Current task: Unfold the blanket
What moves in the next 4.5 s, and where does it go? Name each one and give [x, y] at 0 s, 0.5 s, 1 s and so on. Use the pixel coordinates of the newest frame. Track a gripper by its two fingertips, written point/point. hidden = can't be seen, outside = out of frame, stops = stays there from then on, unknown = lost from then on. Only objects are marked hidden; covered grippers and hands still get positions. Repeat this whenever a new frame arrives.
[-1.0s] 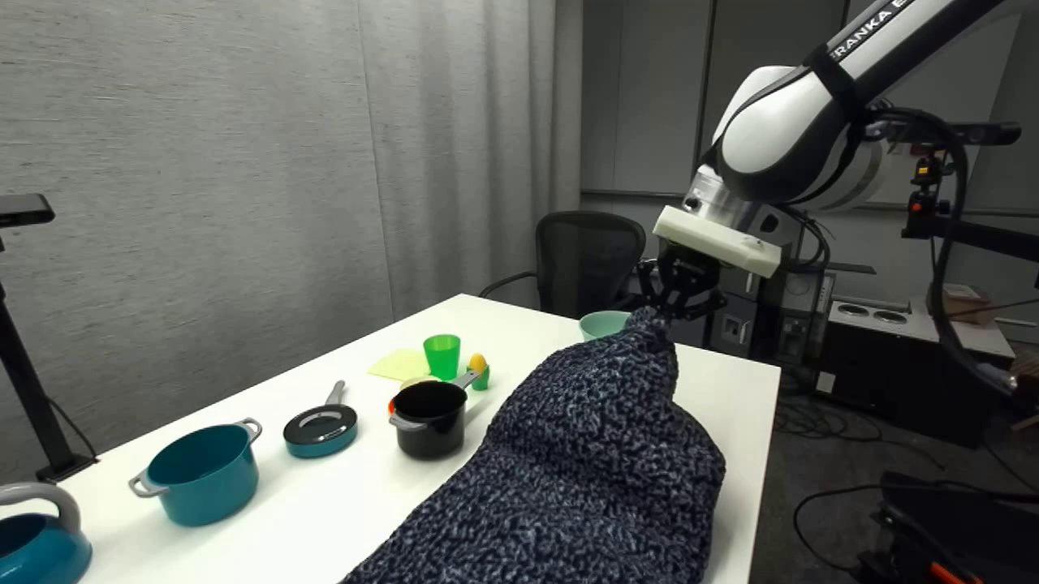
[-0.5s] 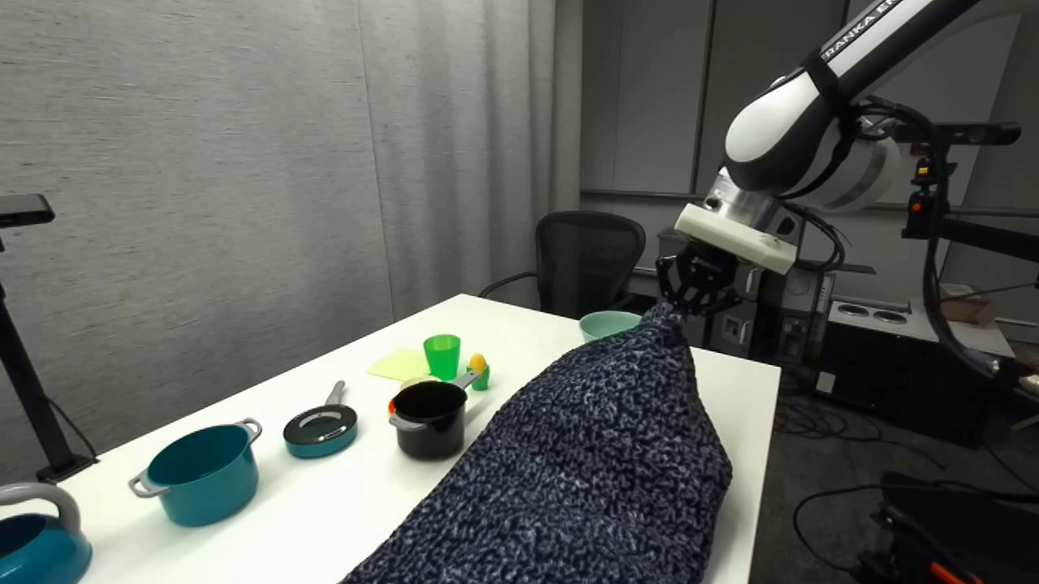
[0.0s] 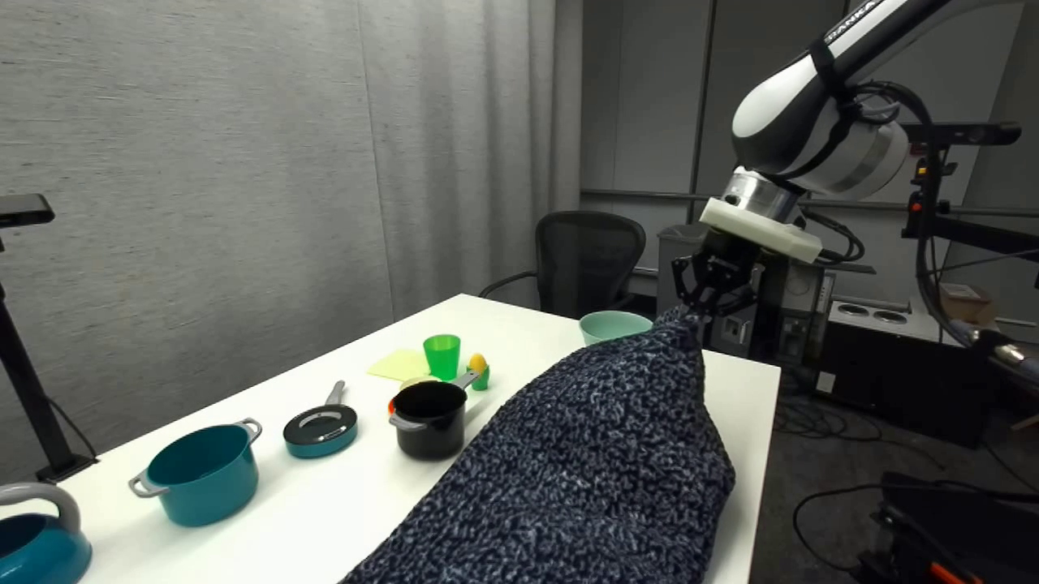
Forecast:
black robot gripper: [688, 313]/[698, 316] [691, 310]/[701, 313] [693, 307]/[703, 310] [699, 318]/[708, 321] [704, 330]/[714, 331] [698, 337]/[708, 339] [692, 339]/[703, 341] [683, 333]/[704, 338] [665, 319]/[706, 332] [647, 306]/[708, 326]

